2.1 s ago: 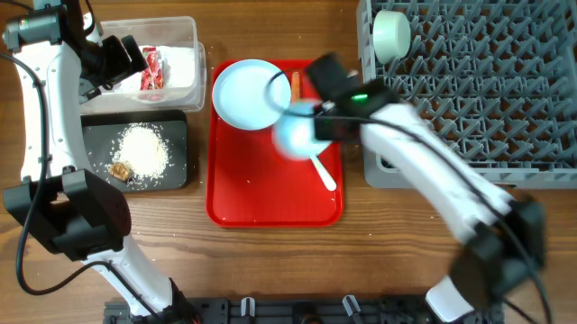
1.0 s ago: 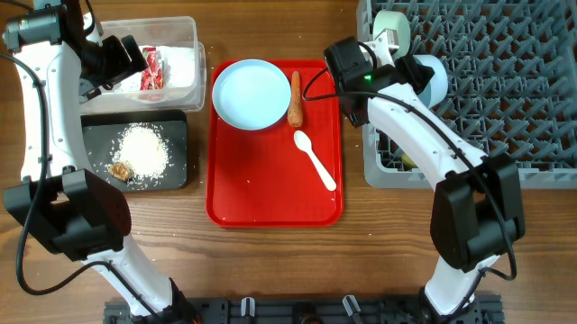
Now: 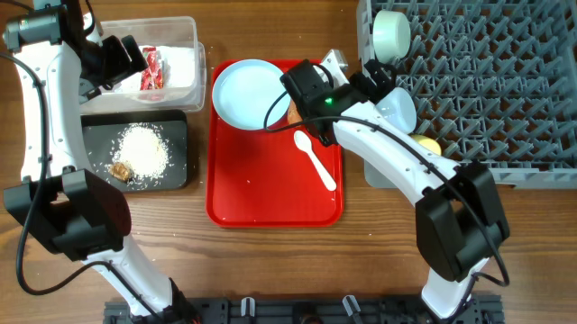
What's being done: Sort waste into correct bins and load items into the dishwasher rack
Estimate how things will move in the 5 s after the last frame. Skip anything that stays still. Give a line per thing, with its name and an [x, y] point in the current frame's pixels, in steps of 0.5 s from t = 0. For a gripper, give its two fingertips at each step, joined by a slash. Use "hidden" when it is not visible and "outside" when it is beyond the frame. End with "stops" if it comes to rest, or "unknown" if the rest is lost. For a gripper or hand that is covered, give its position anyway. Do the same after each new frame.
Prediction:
light blue plate: [252, 95] [252, 95] [252, 95] [252, 95] [252, 95] [252, 95] [252, 95] [252, 95] [258, 98] [264, 102] [264, 102]
orange carrot: [295, 100] [295, 100] [295, 100] [295, 100] [295, 100] [295, 100] [295, 100] [295, 100] [301, 100] [308, 98] [308, 98]
robot's left gripper: [103, 90]/[144, 68] [102, 90]/[144, 68] [103, 90]/[144, 68] [102, 90]/[144, 68] [104, 67]/[144, 45] [248, 72]/[284, 67] [291, 101]/[325, 103] [286, 100]/[319, 101] [299, 106]/[330, 110] [298, 103]/[331, 108] [309, 100]/[336, 102]
robot's right gripper: [364, 96]/[393, 69] [260, 100]/[300, 81] [260, 109]/[293, 103] [271, 92]/[299, 90] [293, 94]/[323, 95] [389, 50]/[423, 62] [392, 59]/[427, 69] [392, 63]/[427, 73] [392, 66]/[427, 75] [392, 66]/[427, 75] [391, 71]/[427, 79]

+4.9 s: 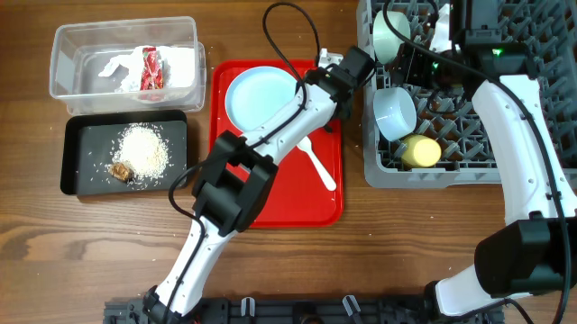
orange carrot: [308, 98] [308, 98] hidden hidden [138, 107] [94, 153] [114, 159] [125, 162] stops
robot's left gripper: [304, 98]/[335, 102] [311, 106]/[332, 104] [316, 101]/[322, 100] [259, 82]/[267, 81] [105, 113]/[112, 108] [104, 163]/[109, 157] [119, 165]/[140, 139] [128, 106]/[164, 83] [183, 101]/[226, 90] [193, 102]/[237, 91] [193, 102]/[237, 91]
robot's right gripper: [392, 69]/[427, 77] [391, 73]/[428, 81] [391, 73]/[428, 81] [392, 74]/[431, 81] [392, 76]/[431, 82] [393, 74]/[433, 80] [394, 75]/[434, 81] [346, 56]/[382, 58] [286, 94]/[313, 100] [296, 105]/[298, 106] [301, 106]/[301, 106]

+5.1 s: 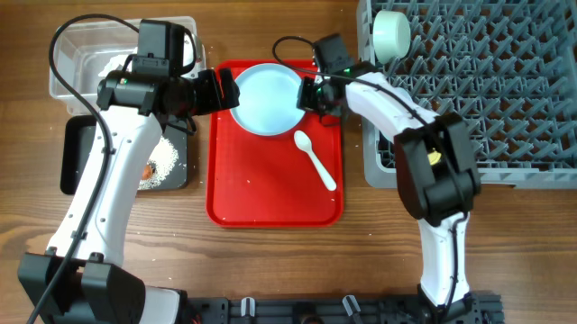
light blue plate: [267, 99] [368, 2] hidden hidden [471, 50] stops
white plastic spoon: [315, 159] [315, 159] [315, 159] [315, 159] [315, 159] [315, 159] [315, 159] [315, 159] [312, 156] [341, 129] [381, 125]
robot's right gripper: [305, 103]/[306, 103] outside outside [488, 13]/[510, 10] [470, 16]/[518, 8] [336, 89]/[370, 72] [311, 149]/[336, 136] [301, 161]/[318, 151] [305, 152]/[306, 152] [328, 140]/[329, 139] [442, 69]/[444, 69]

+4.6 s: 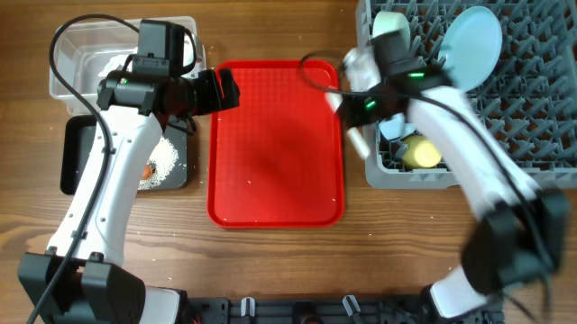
white plastic spoon: [347, 124] [389, 125] [431, 125] stops
robot's left gripper: [193, 103]/[237, 92] [193, 103]/[237, 92] [193, 103]/[237, 92] [193, 103]/[237, 92] [193, 103]/[237, 92] [194, 103]/[237, 92] [194, 103]/[237, 92] [194, 103]/[237, 92] [191, 105]/[235, 94] [188, 88]/[232, 80] [168, 157]/[210, 152]
robot's right gripper: [341, 112]/[342, 112] [445, 69]/[453, 69] [437, 79]/[473, 81] [492, 41]/[562, 49] [481, 50]/[548, 57] [441, 120]/[499, 123] [402, 170]/[450, 163] stops

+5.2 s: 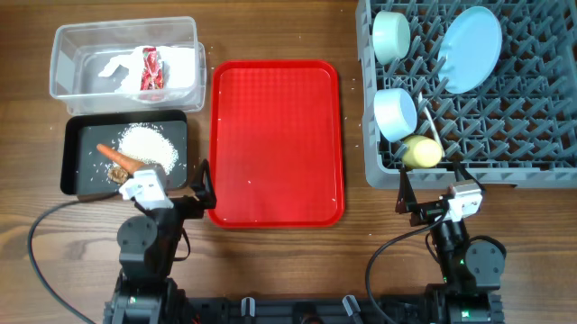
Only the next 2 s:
robot's left gripper: [160, 166]/[203, 161] [151, 176]/[193, 170] stops

